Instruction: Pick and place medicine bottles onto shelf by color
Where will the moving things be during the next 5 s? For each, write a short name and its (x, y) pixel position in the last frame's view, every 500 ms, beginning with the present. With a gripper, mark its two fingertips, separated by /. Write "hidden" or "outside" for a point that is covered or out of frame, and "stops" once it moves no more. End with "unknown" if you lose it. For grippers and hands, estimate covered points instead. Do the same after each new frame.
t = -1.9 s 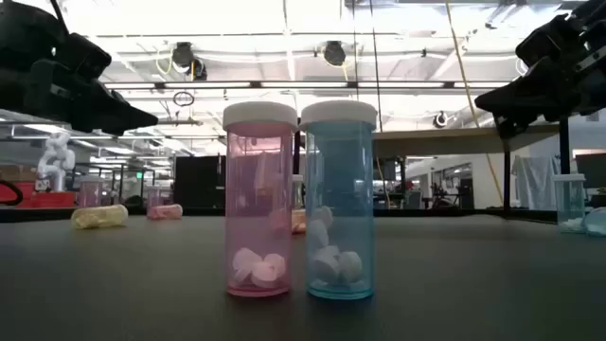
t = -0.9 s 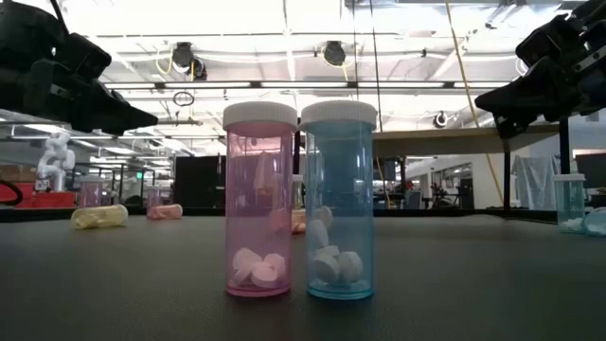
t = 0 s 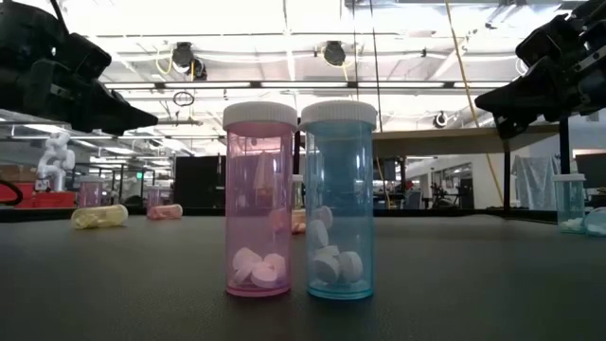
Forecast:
pale yellow pill bottle with white cap: (294, 196) (294, 196) (294, 196) (294, 196) (294, 196) (294, 196) (294, 196) (294, 196) (293, 196) (296, 158) hidden
robot's left gripper: (160, 126)/(158, 125) (160, 126)/(158, 125) (160, 125)/(158, 124) (165, 41)/(163, 37) (182, 71)/(183, 68) (256, 90)/(259, 77) (285, 152)/(290, 142) (297, 183)/(300, 180) (297, 185)/(298, 183) (300, 150)/(302, 144) (318, 58)/(323, 51)
robot's right gripper: (479, 115)/(479, 115) (463, 94)/(463, 94) (455, 89)/(455, 89) (428, 11)/(428, 11) outside outside outside outside/(413, 6) outside outside outside

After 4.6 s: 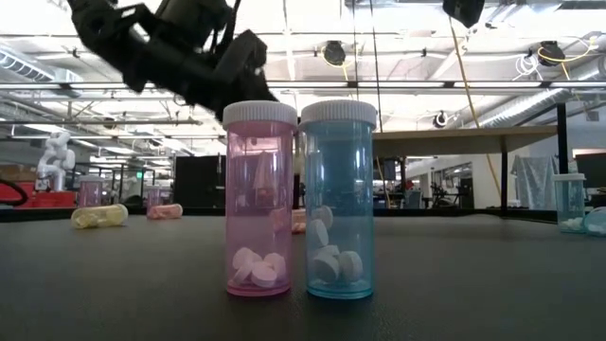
robot's left gripper: (300, 130)/(302, 123) (321, 57)/(326, 51) (342, 92)/(348, 88) (344, 122)/(349, 120) (347, 127)/(352, 125) (347, 129)/(353, 126) (340, 123)/(353, 116) (269, 66)/(280, 49) (150, 135)/(167, 126) (89, 174)/(111, 172) (80, 182)/(97, 181)
robot's right gripper: outside outside outside/(410, 5) (402, 2)/(409, 19) (399, 5)/(406, 22) (398, 6)/(406, 23) (398, 6)/(406, 23) outside/(401, 11) (395, 5)/(402, 18) stops

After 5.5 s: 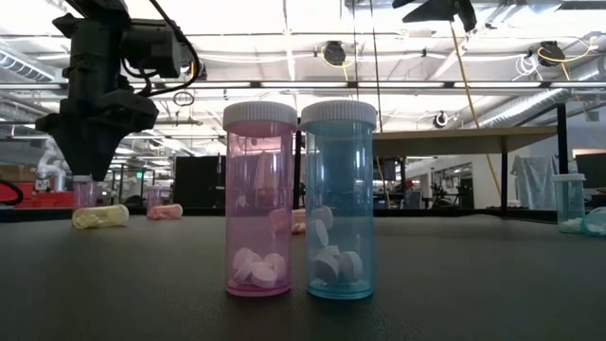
pink pill bottle with white cap: (84, 197) (84, 197) (84, 197) (101, 181) (165, 129) (254, 67) (303, 55) (313, 41) (333, 16) (341, 7) hidden
yellow pill bottle with white cap: (99, 217) (99, 217) (99, 217) (109, 217) (125, 217) (132, 217) stops
robot's left gripper: (82, 182)/(97, 180) (80, 182)/(94, 180) (79, 182)/(88, 180) (80, 181)/(87, 180) (159, 98)/(166, 90) (262, 55)/(268, 47) (295, 49)/(299, 41) (303, 35)/(303, 26) (327, 1)/outside outside outside
robot's right gripper: (396, 8)/(404, 22) (396, 8)/(404, 22) (396, 7)/(404, 21) (395, 6)/(403, 20) outside/(413, 8) (424, 22)/(432, 37) (384, 6)/(389, 24) (347, 0)/(351, 21) (340, 8)/(340, 32) (342, 6)/(341, 19) outside

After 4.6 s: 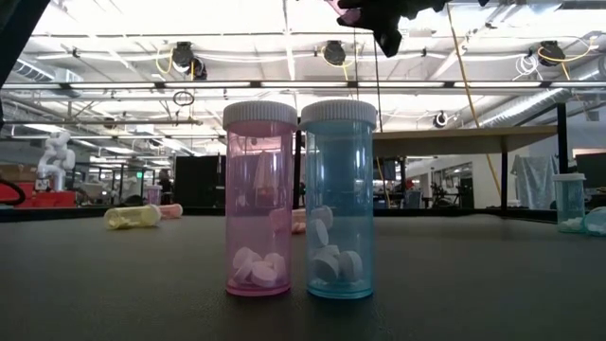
pink pill bottle with white cap: (342, 6) hidden hidden hidden hidden hidden hidden hidden (384, 98) (383, 107) (382, 118)
robot's left gripper: (333, 0)/outside outside outside outside outside outside outside (377, 1)/outside (388, 66)/(393, 60) (380, 98)/(385, 95) (387, 106)/(393, 103)
robot's right gripper: (343, 4)/(342, 16) outside outside outside outside outside (385, 9)/(388, 19) (403, 19)/(412, 39) (427, 22)/(440, 37) (424, 38)/(438, 53) (422, 42)/(436, 56)

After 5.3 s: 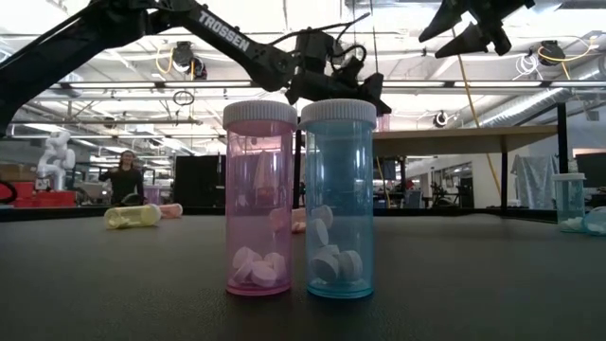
pink pill bottle with white cap: (383, 120) (383, 120) (384, 118) (389, 116) (394, 115) (392, 115) (386, 117) (394, 112) (391, 82) (386, 47) (381, 11)
robot's left gripper: (385, 112)/(392, 110) (385, 117)/(392, 114) (387, 104)/(394, 101) (393, 103)/(399, 100) (396, 103)/(402, 101) (396, 102)/(403, 103) (393, 102)/(400, 101) (398, 97)/(405, 96) (400, 94)/(408, 92) (392, 49)/(399, 43) (382, 2)/outside
robot's right gripper: (421, 42)/(436, 56) (421, 41)/(436, 56) (421, 41)/(436, 56) (423, 47)/(437, 57) (403, 58)/(414, 70) (395, 73)/(409, 86) (387, 90)/(403, 102) (390, 87)/(402, 98) (425, 64)/(437, 75) (418, 66)/(423, 82) (394, 20)/(393, 37)

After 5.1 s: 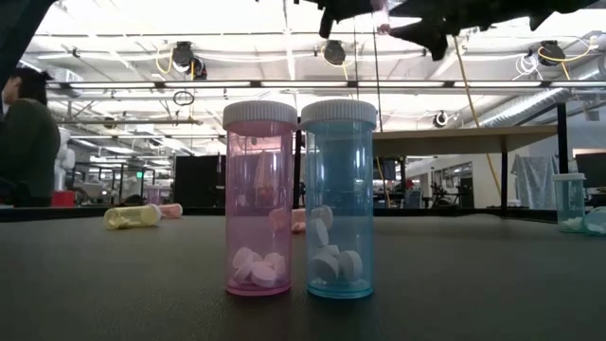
robot's left gripper: (382, 7)/outside (382, 10)/outside (384, 6)/outside outside outside outside outside outside (406, 5)/outside (402, 9)/(407, 1) (400, 12)/(404, 3)
robot's right gripper: (391, 13)/(390, 30) (382, 7)/(378, 26) (381, 7)/(379, 16) outside outside outside outside outside outside outside outside

